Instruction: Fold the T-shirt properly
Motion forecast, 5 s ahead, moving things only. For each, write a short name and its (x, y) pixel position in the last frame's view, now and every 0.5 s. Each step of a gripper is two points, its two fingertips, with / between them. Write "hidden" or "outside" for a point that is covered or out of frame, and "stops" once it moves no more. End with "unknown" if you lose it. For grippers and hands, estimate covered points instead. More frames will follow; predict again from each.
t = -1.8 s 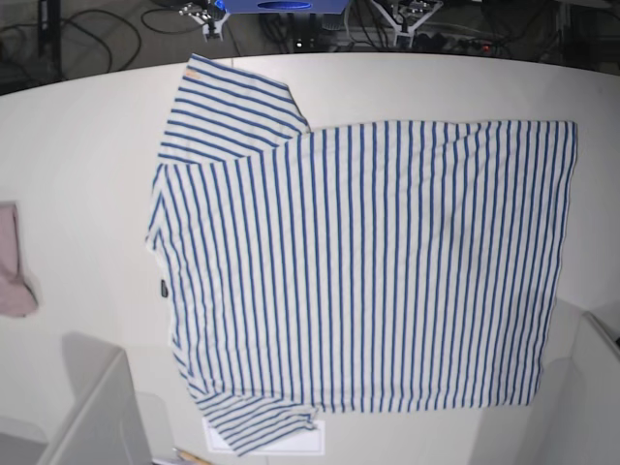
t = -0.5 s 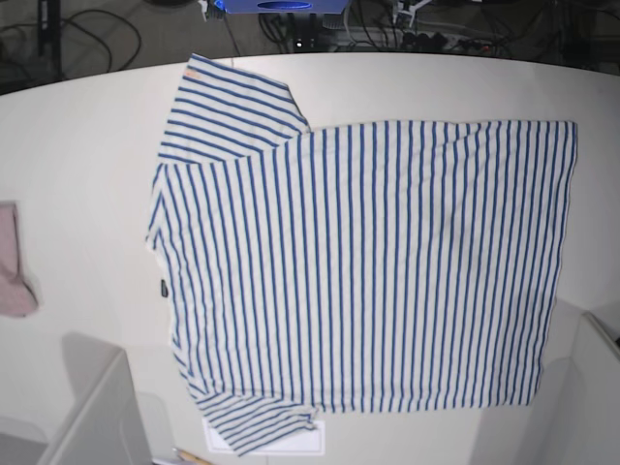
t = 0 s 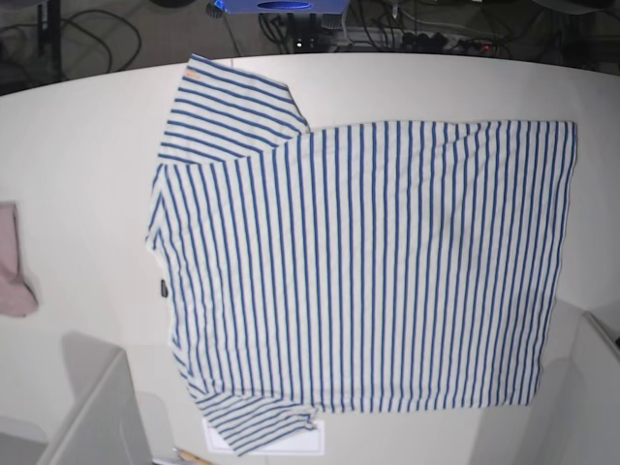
robot's left gripper: outside outside (494, 16)/(494, 16) (511, 70)/(511, 70) (564, 109)/(544, 110) (600, 100)/(564, 106) (616, 108)/(587, 120) (609, 103)/(586, 116) (589, 108)/(569, 123) (568, 133)/(548, 147) (559, 141)/(549, 149)
robot's right gripper: outside outside (94, 28)/(94, 27) (115, 109)/(115, 109) (166, 150)/(153, 139) (162, 133)/(147, 118) (191, 131)/(177, 118) (184, 118)/(184, 118) stops

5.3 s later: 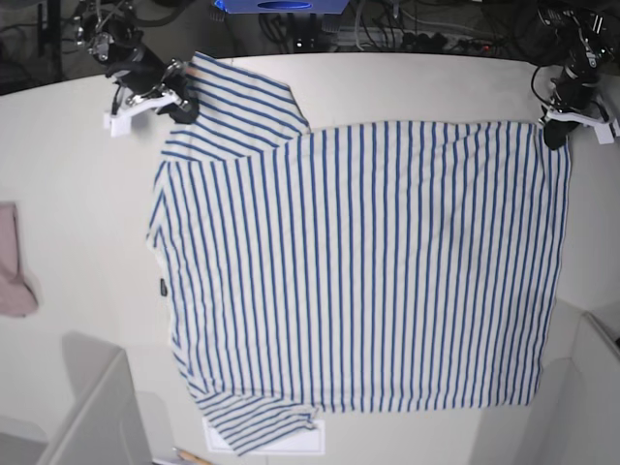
blue and white striped T-shirt: (347, 260) (345, 238) (348, 230) (350, 237) (352, 254) (355, 271) (355, 281) stops
robot's left gripper: (551, 141)/(550, 141) (556, 116)/(555, 116) (557, 119)/(555, 120) (568, 146)/(567, 147) (572, 165)/(571, 166) (577, 185)/(576, 186) (577, 198)/(575, 198) (575, 218)/(574, 219) (565, 225)/(564, 225) (567, 221)/(553, 224) (608, 231)/(578, 245)
robot's right gripper: (185, 115)/(185, 114) (174, 91)/(173, 91) (174, 106)/(174, 106) (175, 145)/(174, 145) (167, 200)/(166, 200) (167, 230)/(167, 229) (159, 251)/(159, 251) (169, 273)/(169, 273) (169, 284)/(169, 284) (168, 287)/(160, 274) (146, 255)/(139, 243)

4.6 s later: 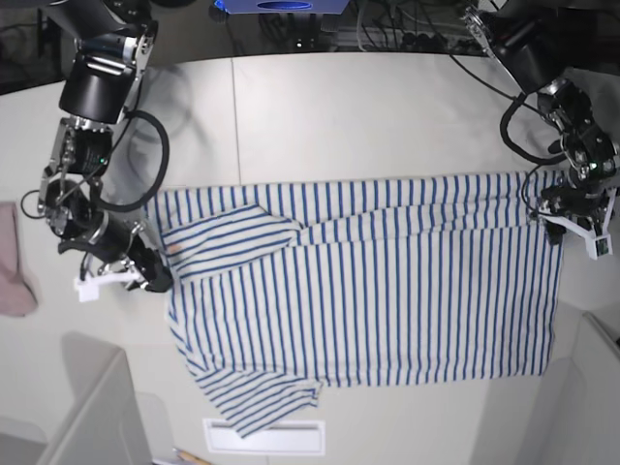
blue and white striped T-shirt: (355, 286) (355, 286) (355, 286) (355, 286) (355, 286) (355, 286) (355, 286) (355, 286) (355, 286) (354, 288) (351, 302)
robot's left gripper: (574, 231)/(549, 237) (600, 208)/(570, 221) (592, 130)/(570, 147) (591, 142)/(570, 160) (579, 145)/(560, 165) (571, 164)/(554, 184) (563, 169)/(554, 181) (564, 174)/(556, 186) (565, 175)/(559, 185) (558, 181)/(557, 182) (587, 264)/(586, 265)
robot's right gripper: (162, 291)/(154, 278) (144, 236)/(138, 222) (144, 191)/(139, 166) (164, 218)/(158, 193) (158, 200)/(158, 198) (158, 200)/(158, 198) (158, 200)/(158, 198) (158, 200)/(158, 198) (158, 200)/(158, 198) (156, 194)/(156, 192) (142, 265)/(142, 262)

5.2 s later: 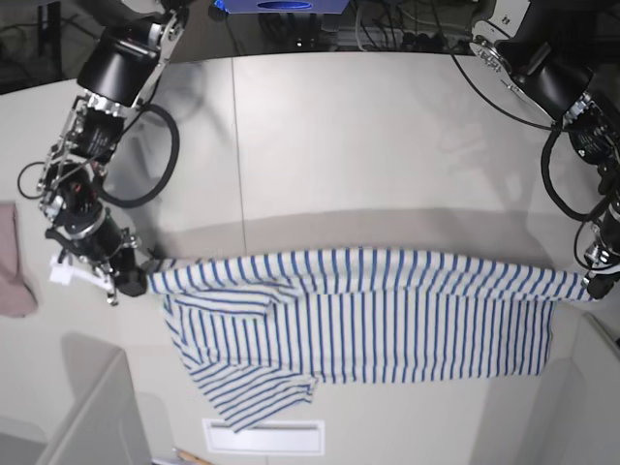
blue and white striped T-shirt: (349, 323) (355, 281) (353, 247) (353, 222) (354, 197) (354, 188) stops
robot's left gripper: (594, 292)/(593, 293) (580, 206)/(579, 207) (570, 142)/(569, 143) (576, 118)/(575, 118) (583, 98)/(581, 98) (579, 90)/(578, 90) (580, 90)/(577, 91) outside/(613, 118) (609, 176)/(607, 176) (585, 194)/(584, 194) (586, 193)/(586, 193)
robot's right gripper: (130, 291)/(130, 289) (142, 214)/(142, 212) (142, 161)/(142, 159) (143, 120)/(142, 118) (145, 96)/(144, 94) (145, 88)/(145, 86) (148, 93)/(144, 80) (97, 119)/(93, 100) (108, 213)/(100, 195) (140, 303)/(125, 281) (197, 314)/(174, 301)

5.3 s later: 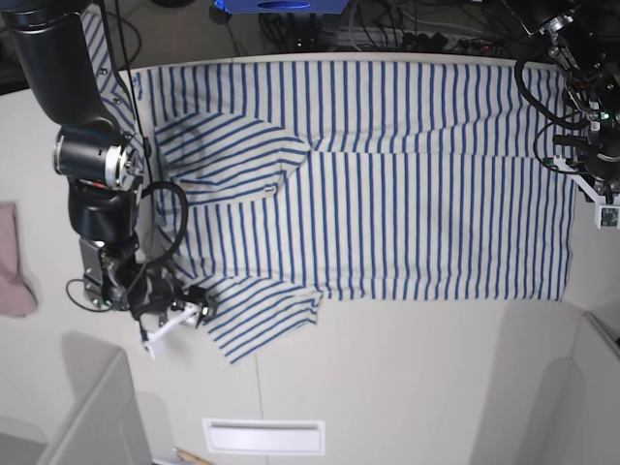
robot's left gripper: (587, 195)/(587, 195) (601, 203)/(579, 203) (613, 271)/(572, 284) (579, 286)/(541, 304) (576, 268)/(538, 285) (560, 280)/(521, 293) (538, 287)/(536, 288) (556, 286)/(553, 287) (560, 301)/(557, 301) (555, 283)/(552, 283) (569, 267)/(566, 267)
robot's right gripper: (209, 310)/(185, 300) (204, 302)/(204, 302) (205, 302)/(204, 302) (198, 300)/(197, 300) (192, 297)/(191, 296) (192, 296)/(191, 296) (191, 300)/(190, 299) (185, 300)/(185, 300) (183, 310)/(182, 310) (180, 307)/(179, 307) (176, 295)/(175, 296)

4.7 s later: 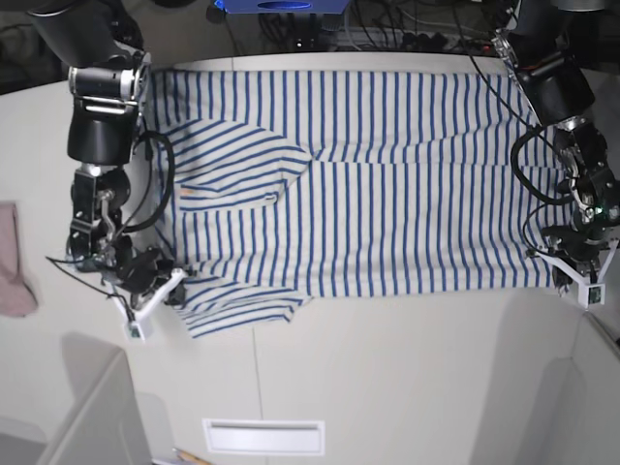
blue and white striped T-shirt: (355, 187) (355, 174) (356, 158) (356, 152) (353, 144) (355, 140) (357, 136) stops
robot's left gripper: (559, 280)/(556, 280) (572, 250)/(569, 250) (582, 217)/(579, 217) (579, 206)/(576, 206) (573, 170)/(570, 169) (572, 165)/(569, 164) (573, 159)/(570, 158) (570, 147)/(567, 147) (576, 148)/(563, 145) (604, 163)/(571, 158) (557, 130)/(557, 130)
robot's right gripper: (178, 305)/(178, 305) (176, 287)/(175, 287) (175, 261)/(174, 261) (157, 233)/(156, 234) (159, 196)/(158, 196) (160, 170)/(159, 170) (167, 149)/(166, 149) (169, 136)/(168, 136) (170, 134)/(168, 134) (156, 143)/(133, 146) (196, 138)/(196, 138)

